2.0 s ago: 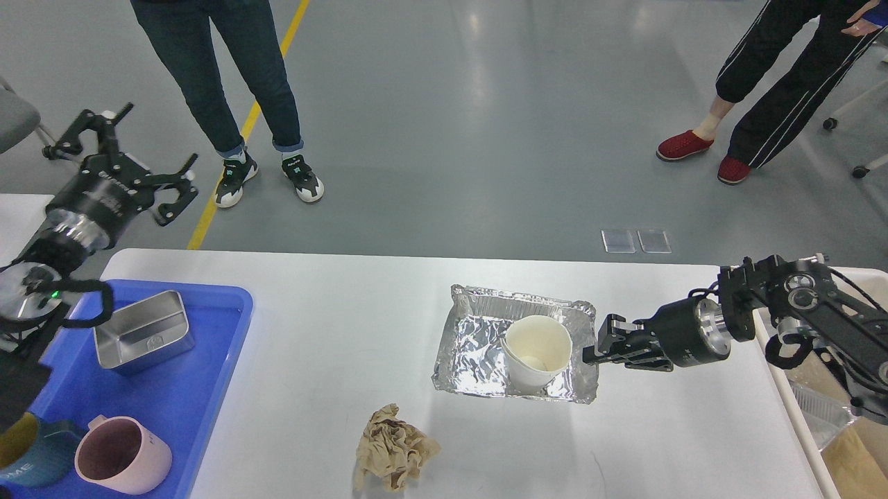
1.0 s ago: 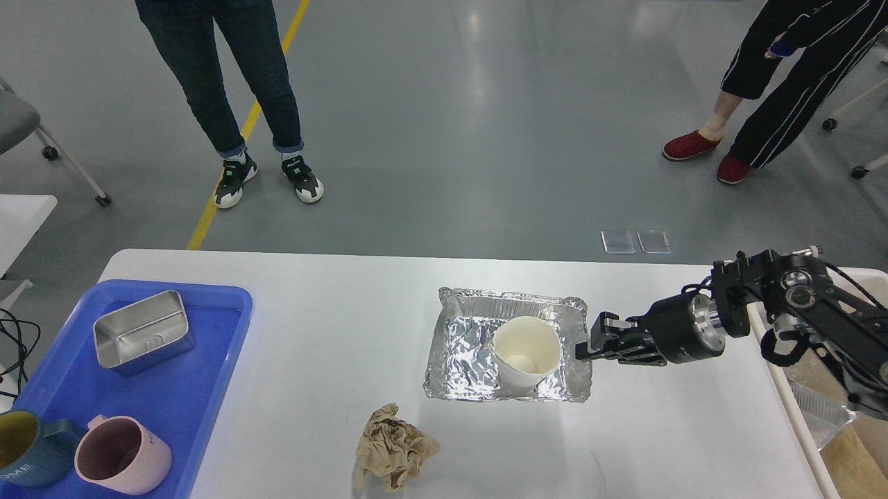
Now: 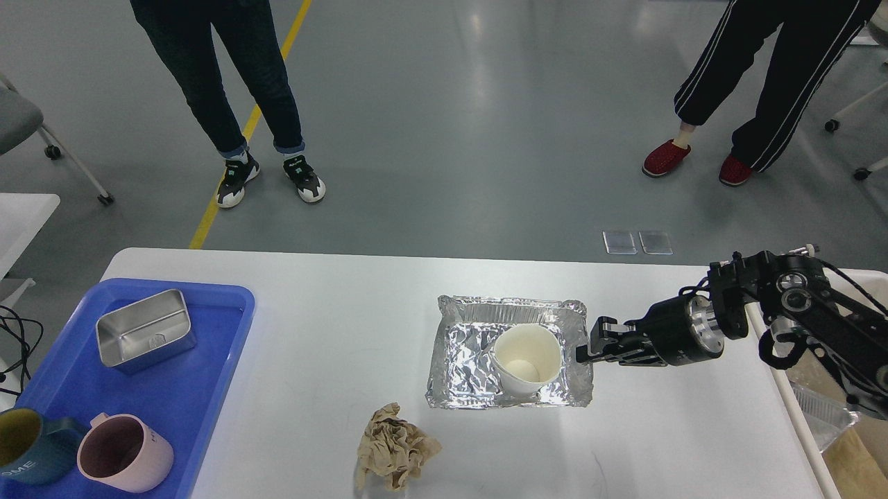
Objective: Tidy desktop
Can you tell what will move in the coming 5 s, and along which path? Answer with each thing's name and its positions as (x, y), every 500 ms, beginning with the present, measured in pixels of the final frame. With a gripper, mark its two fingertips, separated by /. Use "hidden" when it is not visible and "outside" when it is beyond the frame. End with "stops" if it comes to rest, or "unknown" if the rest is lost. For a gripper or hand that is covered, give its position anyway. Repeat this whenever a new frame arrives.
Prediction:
aluminium foil tray: (509, 353) (502, 356) (504, 351) (514, 344) (539, 335) (546, 336) (548, 338) stops
white paper cup: (526, 359) (516, 362) (516, 356) (522, 349) (537, 340) (539, 343) (539, 345) stops
crumpled brown paper: (395, 448) (395, 448) (395, 448) (395, 448) (395, 448) (395, 448) (395, 448) (395, 448) (392, 452) (386, 460) (400, 408)
robot's left gripper: outside (56, 42)/(62, 108) (267, 104)/(232, 141) (351, 207)/(299, 219) (389, 296)/(335, 303) (421, 349)/(367, 352) (444, 397)/(389, 394) (421, 415)/(365, 407) (407, 435)/(351, 424) (376, 449)/(364, 447) (379, 426)/(379, 426)
robot's right gripper: (573, 352)/(573, 352) (566, 350)/(566, 350) (567, 345)/(567, 345) (564, 344)/(564, 344) (602, 339)/(602, 339) (612, 343)/(612, 343) (612, 344)/(612, 344) stops

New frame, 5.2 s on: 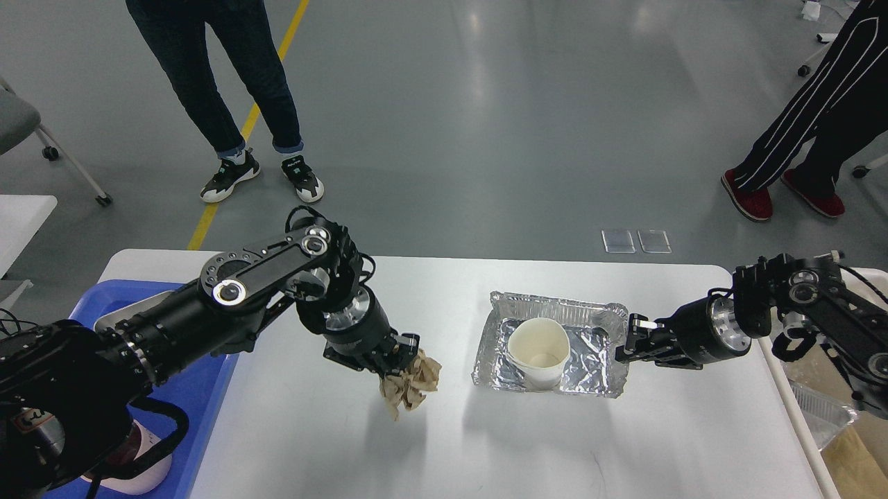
aluminium foil tray: (551, 345) (533, 346) (508, 348) (505, 352) (506, 350) (509, 354) (511, 349) (521, 341) (530, 329) (555, 310) (664, 289)
white paper cup: (538, 352) (522, 352) (494, 355) (514, 366) (517, 368) (517, 374) (518, 370) (527, 361) (533, 350) (558, 331) (668, 308)
crumpled brown paper: (408, 380) (422, 267) (460, 292) (484, 321) (476, 342) (461, 358) (462, 351) (473, 340) (481, 324) (512, 291) (630, 253)
robot's left gripper: (394, 366)/(394, 366) (391, 235)/(391, 235) (435, 288)/(434, 288) (470, 327)/(465, 329) (484, 323)/(432, 340) (462, 329)/(410, 350) (412, 258)/(372, 297) (411, 84)/(423, 158) (226, 48)/(292, 75) (237, 97)/(300, 114) (210, 105)/(273, 123)
robot's right gripper: (613, 352)/(613, 352) (594, 356)/(594, 356) (572, 352)/(572, 352) (571, 350)/(571, 350) (569, 350)/(569, 350) (573, 353)/(573, 353) (575, 349)/(575, 349) (585, 343)/(585, 343) (593, 336)/(593, 336) (621, 322)/(621, 322) (722, 317)/(722, 317)

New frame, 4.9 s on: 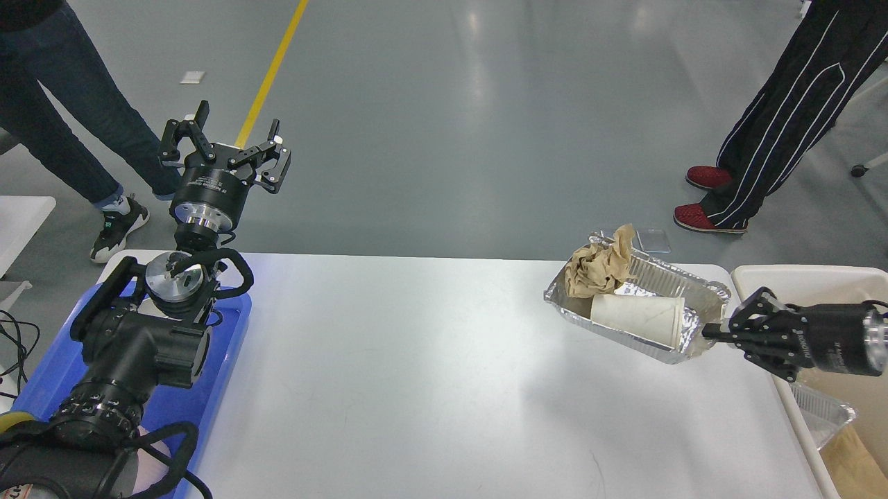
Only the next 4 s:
aluminium foil tray: (637, 298) (776, 250) (848, 281) (887, 318) (887, 342) (887, 355) (835, 416) (826, 420) (826, 420)
white paper cup: (640, 317) (784, 271) (852, 298) (887, 329) hidden (887, 367) (816, 421) (806, 423) (805, 423)
crumpled brown paper: (599, 265) (758, 206) (833, 237) (876, 276) (887, 306) (887, 319) hidden hidden hidden
robot's left gripper: (215, 103)/(278, 121) (195, 112)/(258, 130) (155, 119)/(221, 137) (149, 118)/(214, 136) (149, 127)/(214, 145) (144, 127)/(209, 146) (112, 111)/(181, 133) (91, 65)/(165, 90) (95, 33)/(172, 59)
robot's right gripper: (699, 327)/(699, 327) (814, 304)/(814, 304) (877, 338)/(877, 338) outside outside outside outside outside (788, 86)/(721, 133)

